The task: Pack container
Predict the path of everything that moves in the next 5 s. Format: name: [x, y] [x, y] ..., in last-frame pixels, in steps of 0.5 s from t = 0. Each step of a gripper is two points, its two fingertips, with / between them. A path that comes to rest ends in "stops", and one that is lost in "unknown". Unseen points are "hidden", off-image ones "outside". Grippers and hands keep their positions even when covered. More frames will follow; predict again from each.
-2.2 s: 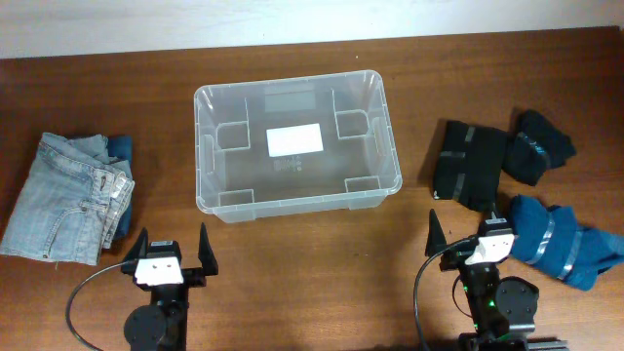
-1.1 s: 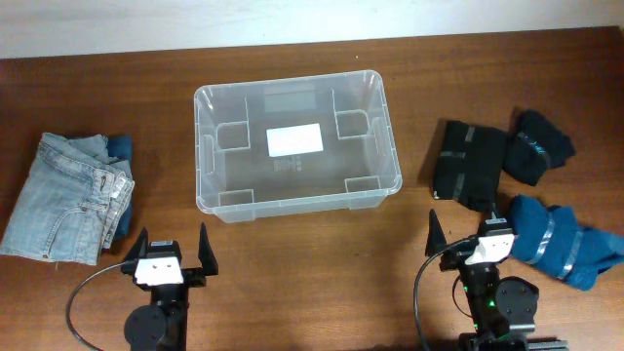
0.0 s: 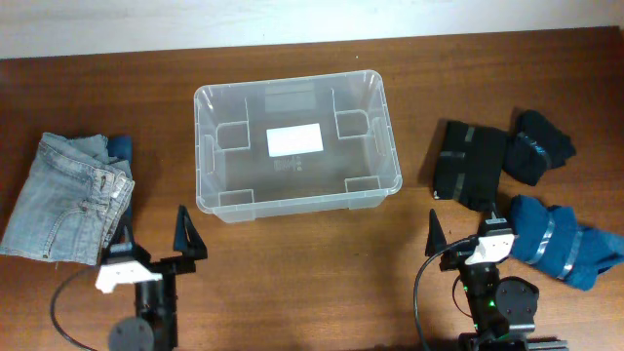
light blue folded jeans: [70, 199] [70, 199] [70, 199] [70, 199] [70, 199] [70, 199] [70, 199] [71, 198] [77, 188] [100, 153] [135, 105]
left gripper: [125, 213]/[181, 205] [109, 119]/[164, 115] [189, 115]/[190, 132] [118, 137]/[129, 157] [62, 170]/[76, 187] [27, 220]/[35, 224] [35, 237]/[49, 240] [42, 226]/[54, 230] [47, 209]/[56, 212] [74, 171]/[83, 173] [119, 119]/[126, 119]

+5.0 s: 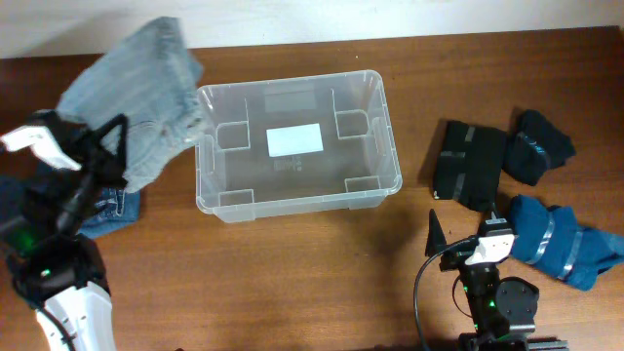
light blue folded jeans: [135, 105] [187, 114] [240, 123] [264, 130] [267, 136] [271, 141] [270, 145] [270, 145] [271, 146] [272, 147] [271, 151]
left gripper: [119, 119]/[126, 119] [168, 123]/[174, 124] [217, 126]/[222, 130] [238, 126]/[244, 132] [239, 124]/[250, 132] [240, 122]/[256, 132] [221, 109]/[234, 114] [226, 92]/[221, 127] [238, 109]/[230, 141] [250, 132]/[244, 151] [253, 132]/[247, 152]

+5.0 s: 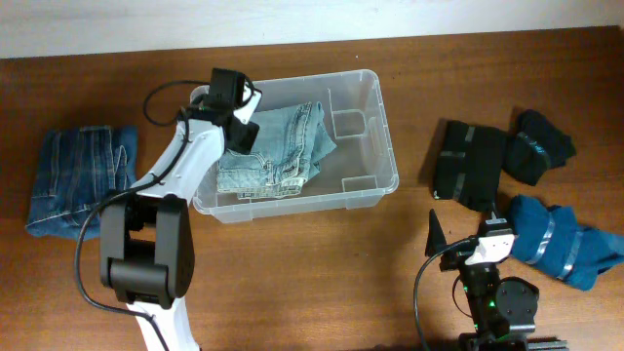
dark blue folded jeans: [83, 181] [83, 181] [83, 181] [83, 181] [83, 181] [81, 182] [74, 186] [89, 139] [126, 100] [188, 93] [249, 87]
left gripper: [253, 132]/[247, 152] [211, 95]/[208, 127] [161, 103]/[162, 136] [148, 124]/[150, 153] [149, 137]/[152, 163] [139, 143]/[142, 163] [130, 146]/[132, 159] [116, 105]/[118, 119] [130, 77]/[131, 92] [187, 86]/[184, 98] [244, 94]/[237, 104]

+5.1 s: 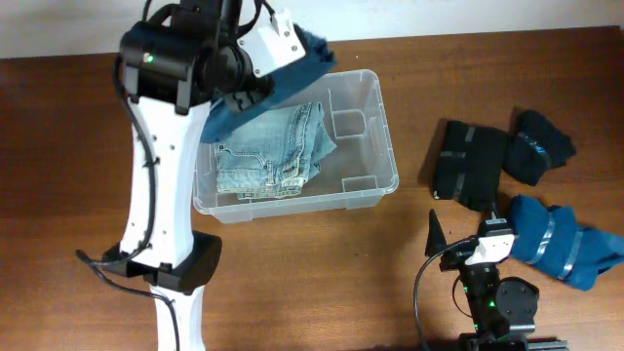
dark blue folded jeans: [261, 86] [263, 96] [265, 106] [266, 120] [268, 140] [269, 158] stops
left gripper: [255, 96]/[248, 105] [257, 99]/[251, 109] [259, 105]/[254, 114] [260, 121]/[255, 131] [271, 138]/[258, 149] [268, 112]/[245, 136] [199, 40]/[193, 86] [166, 32]/[167, 80] [160, 32]/[162, 79] stops
right gripper: [432, 209]/[491, 203] [432, 209]/[491, 203] [432, 209]/[491, 203] [432, 209]/[491, 203] [432, 209]/[491, 203] [432, 209]/[491, 203] [432, 209]/[491, 203] [442, 202]/[502, 197] [440, 197]/[478, 168] [490, 231]/[489, 174] [538, 260]/[528, 196]

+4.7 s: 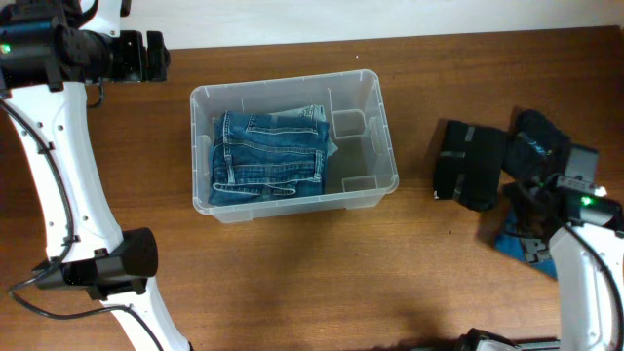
blue taped cloth bundle: [552, 242] [550, 241] [548, 237] [543, 237] [460, 152] [391, 105] [368, 120] [349, 133] [346, 141] stops
right gripper: [527, 255]/[509, 189] [546, 264]/[541, 201] [547, 251]/[543, 207] [543, 241]/[536, 215] [470, 165]/[462, 144] [404, 123]/[397, 100] [376, 134]/[367, 111] [353, 140]/[342, 116] [356, 127]/[343, 99] [351, 154]/[335, 127] [351, 133]/[335, 105]

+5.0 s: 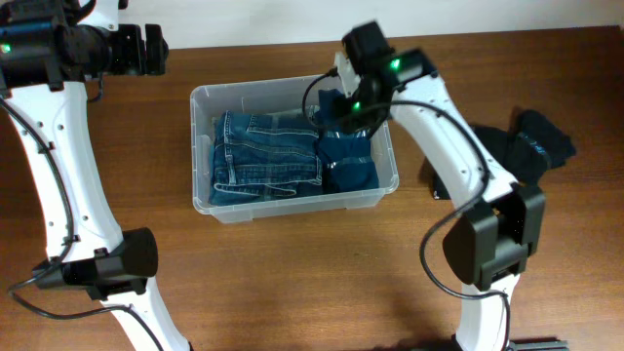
large black taped cloth bundle: [470, 165] [470, 165] [470, 165] [470, 165] [470, 165] [468, 164] [453, 145] [431, 80] [345, 133] [349, 148] [349, 149]
right gripper: [351, 133]/[335, 105] [341, 113]/[324, 86] [340, 126]/[322, 100] [436, 101]/[420, 63] [561, 138]/[534, 109] [496, 174]/[494, 135] [462, 153]/[462, 127] [441, 96]/[441, 68] [357, 131]/[349, 107] [363, 135]/[349, 105] [372, 135]/[359, 103]

